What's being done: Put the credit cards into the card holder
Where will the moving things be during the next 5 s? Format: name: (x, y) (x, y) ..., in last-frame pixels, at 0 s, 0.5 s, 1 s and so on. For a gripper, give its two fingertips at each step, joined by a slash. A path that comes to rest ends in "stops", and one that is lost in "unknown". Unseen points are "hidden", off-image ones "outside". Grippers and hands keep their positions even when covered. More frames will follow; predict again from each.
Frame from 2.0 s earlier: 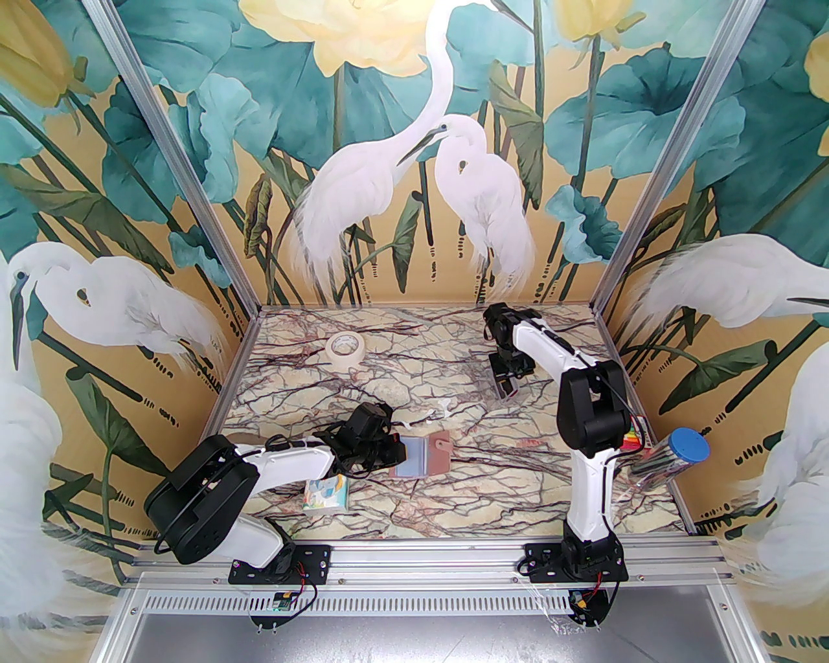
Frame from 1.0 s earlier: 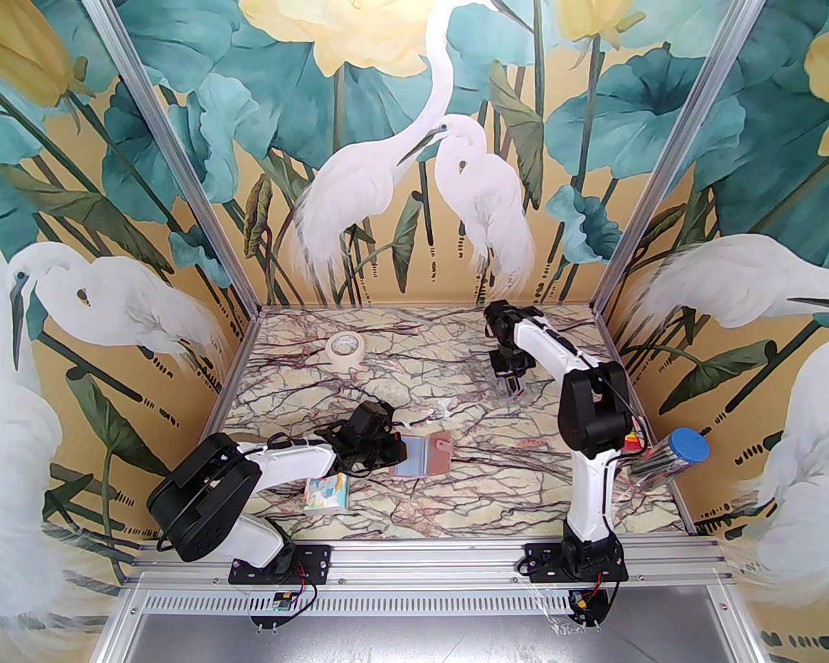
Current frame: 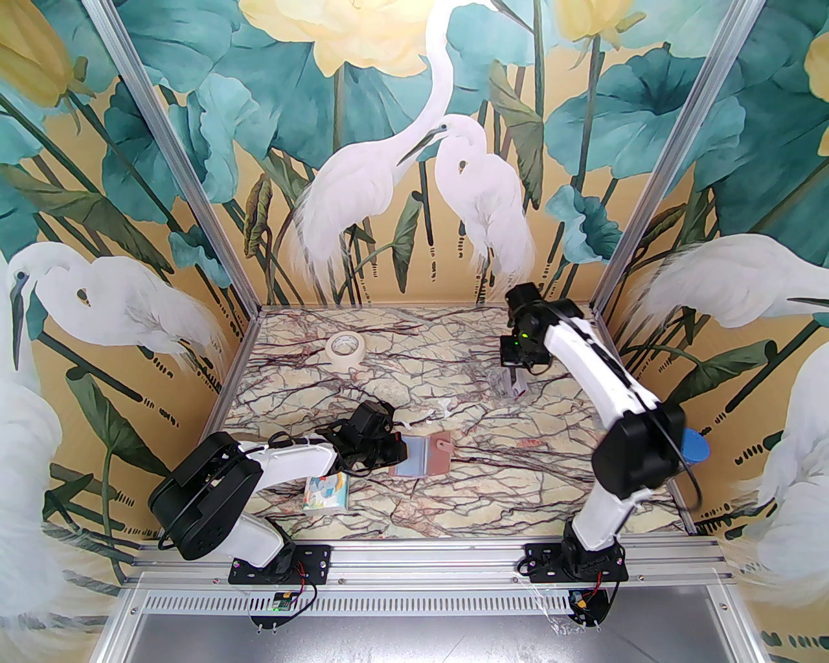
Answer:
black credit card: (512, 366) (489, 384) (459, 403) (441, 414) (434, 417) (431, 418) (433, 419) (434, 422) stops
left gripper: (405, 456)/(405, 451) (411, 440)/(411, 434) (416, 431)/(412, 422) (416, 431)/(413, 419) (417, 430)/(416, 419) (420, 426)/(418, 418) (423, 425)/(421, 419) (424, 427)/(422, 421) (424, 431)/(422, 425) (422, 435)/(420, 426) (415, 434)/(412, 423)
right gripper: (509, 360)/(512, 357) (492, 384)/(494, 381) (468, 404)/(470, 398) (451, 412)/(454, 406) (445, 414)/(447, 408) (440, 415)/(443, 410) (439, 420)/(443, 414) (440, 424)/(443, 418) stops

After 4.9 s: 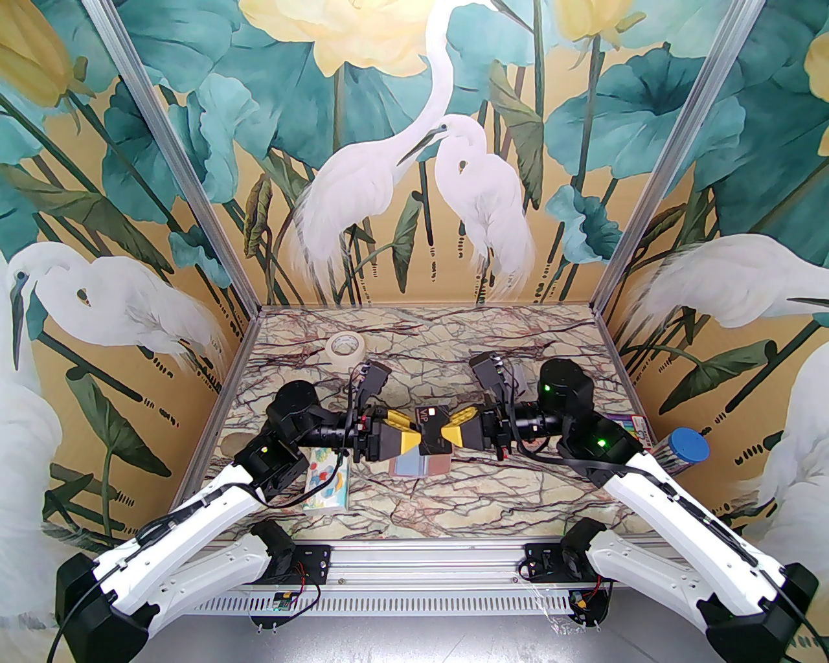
black credit card: (434, 430) (431, 422) (429, 439) (428, 450) stops
left gripper: (421, 438)/(417, 426) (391, 417)/(391, 413) (394, 436)/(394, 431) (396, 448)/(396, 443) (395, 451)/(395, 445) stops
right gripper: (440, 431)/(443, 425) (435, 422)/(437, 418) (433, 437)/(434, 433) (432, 446)/(433, 442) stops

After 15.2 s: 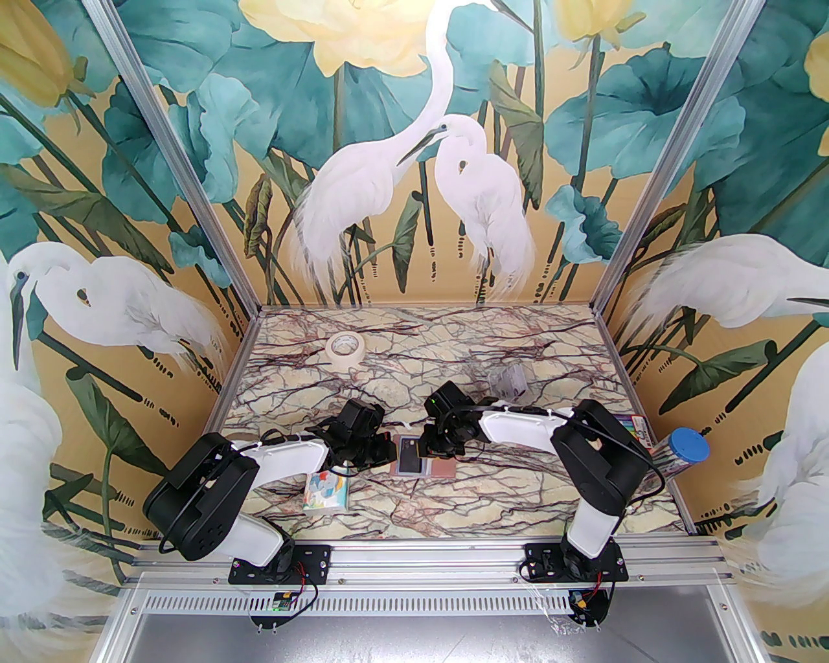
black credit card: (411, 456) (411, 456) (410, 456) (409, 456) (409, 456) (409, 456) (409, 456) (411, 456) (415, 454) (425, 452) (437, 454)
left gripper: (395, 454)/(395, 449) (395, 454)/(395, 449) (392, 454)/(392, 449) (390, 454)/(390, 449) (395, 451)/(395, 446) (399, 452)/(399, 447) (402, 456)/(402, 451) (404, 457)/(404, 452) (410, 454)/(410, 449) (422, 448)/(422, 443) (438, 446)/(438, 441)
right gripper: (418, 452)/(420, 445) (418, 453)/(420, 447) (418, 454)/(420, 447) (418, 454)/(420, 448) (418, 454)/(420, 448) (418, 454)/(420, 448) (418, 454)/(420, 448) (418, 454)/(420, 448) (424, 449)/(425, 443) (442, 443)/(444, 437) (461, 442)/(462, 435)

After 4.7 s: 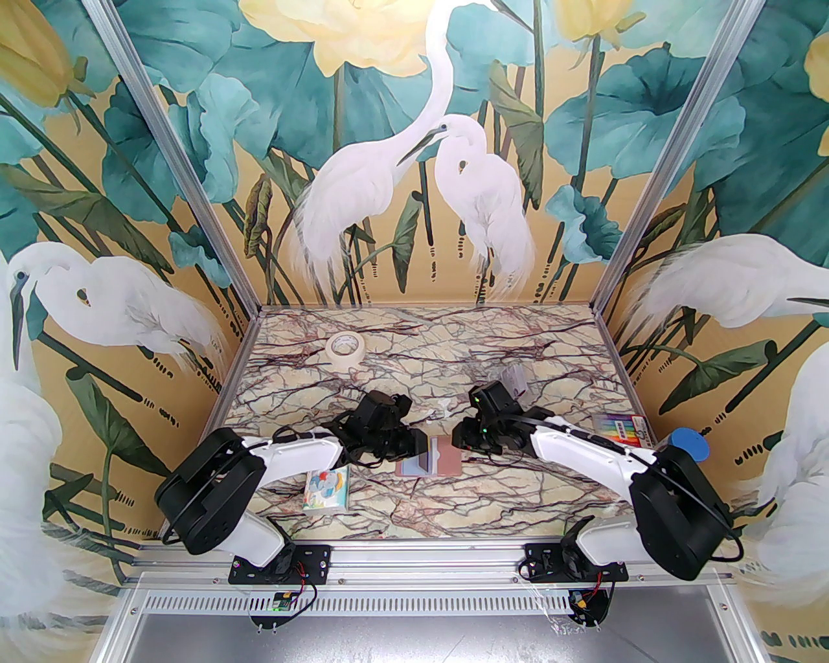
left gripper: (427, 445)/(427, 440) (444, 447)/(444, 442) (436, 444)/(436, 438) (412, 436)/(412, 431) (382, 435)/(382, 430) (378, 442)/(378, 436) (380, 451)/(380, 446) stops
right gripper: (452, 442)/(453, 435) (466, 442)/(468, 435) (472, 438)/(473, 432) (486, 431)/(487, 425) (500, 410)/(501, 404) (510, 391)/(512, 385) (508, 384)/(510, 376) (506, 379)/(511, 372) (505, 381)/(513, 376) stops

